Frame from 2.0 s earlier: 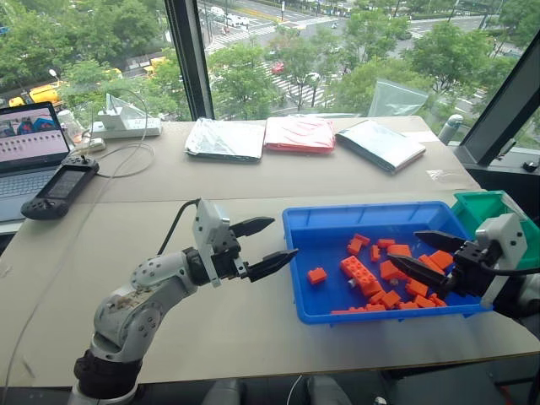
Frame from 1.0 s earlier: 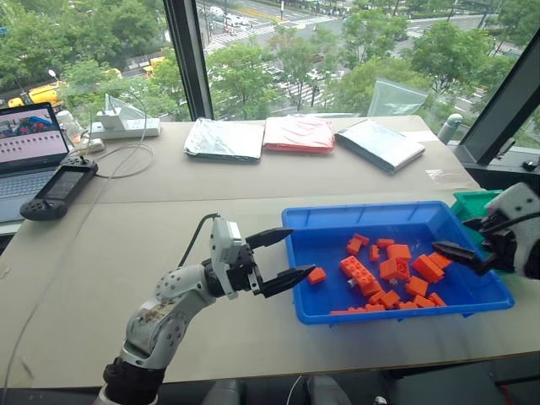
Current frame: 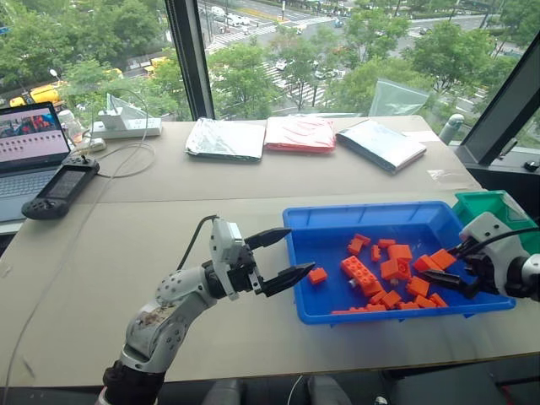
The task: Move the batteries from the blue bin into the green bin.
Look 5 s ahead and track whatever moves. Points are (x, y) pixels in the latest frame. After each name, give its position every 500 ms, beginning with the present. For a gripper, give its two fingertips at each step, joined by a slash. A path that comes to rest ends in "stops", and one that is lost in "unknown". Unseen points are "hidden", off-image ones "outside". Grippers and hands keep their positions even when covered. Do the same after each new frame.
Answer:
oblong orange brick: (429, 268) (429, 268) (429, 268) (429, 268) (429, 268) (429, 268) (428, 267) (429, 253) (434, 225) (437, 243) (435, 242)
right gripper: (418, 274)/(448, 252) (426, 268)/(439, 260) (427, 264)/(436, 260) (427, 266)/(446, 256) (422, 277)/(451, 259) (418, 277)/(447, 258) (426, 273)/(439, 265) (429, 257)/(440, 250) (430, 226)/(444, 218) (430, 241)/(453, 222) (424, 275)/(451, 254)

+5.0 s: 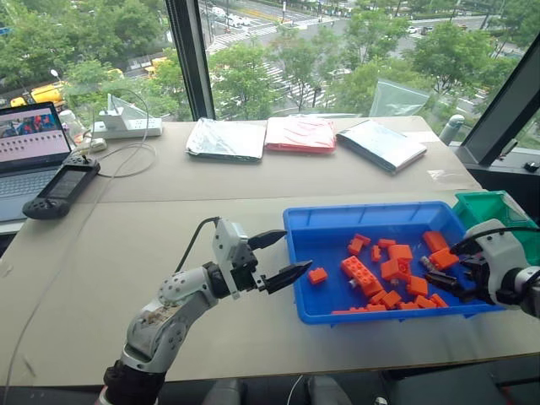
gray battery: (432, 267) (432, 267) (430, 265) (437, 256) (458, 219) hidden hidden hidden hidden hidden hidden
orange brick: (444, 259) (444, 259) (441, 256) (440, 257) (433, 261) (433, 261) (433, 261) (433, 261) (433, 261) hidden hidden
right gripper: (424, 275)/(451, 254) (422, 272)/(444, 262) (427, 268)/(435, 263) (433, 259)/(441, 254) (451, 219)/(462, 214) (438, 206)/(464, 195) (389, 233)/(420, 211) (389, 261)/(406, 231) (391, 283)/(392, 246) (391, 278)/(396, 252) (391, 274)/(399, 252)

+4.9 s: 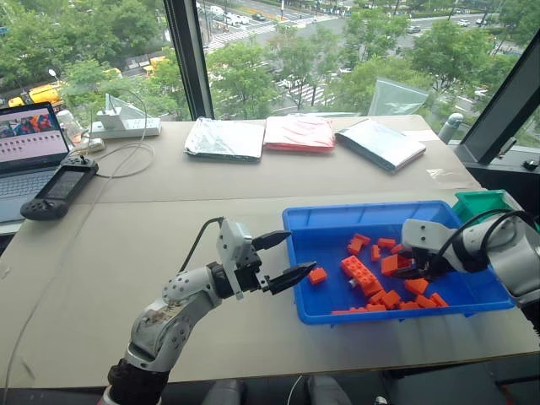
orange brick: (395, 265) (404, 253) (413, 240) (415, 234) (415, 236) hidden hidden (410, 229) stops
square orange brick: (402, 251) (404, 252) (405, 252) (405, 252) (409, 250) (411, 250) (414, 247) (417, 244) (417, 244) (420, 245) hidden
left gripper: (292, 233)/(317, 262) (292, 234)/(317, 265) (293, 236)/(317, 267) (291, 236)/(315, 267) (288, 236)/(314, 266) (289, 236)/(314, 266) (293, 237)/(316, 270) (297, 239)/(319, 274) (304, 245)/(321, 284) stops
right gripper: (391, 274)/(398, 254) (389, 271)/(400, 247) (387, 268)/(402, 239) (383, 268)/(405, 243) (384, 272)/(408, 253) (393, 262)/(404, 257) (438, 237)/(447, 232) (483, 212)/(490, 208) (498, 208)/(510, 202) (390, 235)/(417, 213) (351, 273)/(381, 251)

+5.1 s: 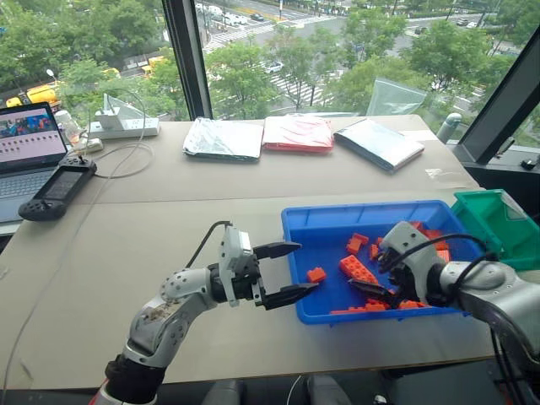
gray battery: hidden hidden (359, 279) (359, 279) (359, 279) (359, 279) (358, 279) (358, 278) (431, 180) hidden hidden
orange brick: (438, 260) (440, 262) (440, 262) (440, 262) (448, 258) (446, 260) (446, 260) (446, 260) (450, 262) (445, 258) (445, 258)
long studded orange brick: (358, 271) (358, 271) (359, 268) (439, 231) hidden hidden hidden hidden (424, 272) (418, 268) (419, 269)
small orange brick: hidden hidden hidden (416, 284) (413, 292) hidden hidden hidden (410, 292) (405, 289) (406, 289)
right gripper: (348, 281)/(378, 260) (340, 273)/(364, 257) (346, 268)/(362, 261) (424, 233)/(440, 224) (345, 276)/(370, 251) (343, 284)/(365, 262) (344, 284)/(362, 265) (344, 284)/(359, 267) (424, 182)/(433, 175) (487, 205)/(494, 197) (473, 199)/(492, 180)

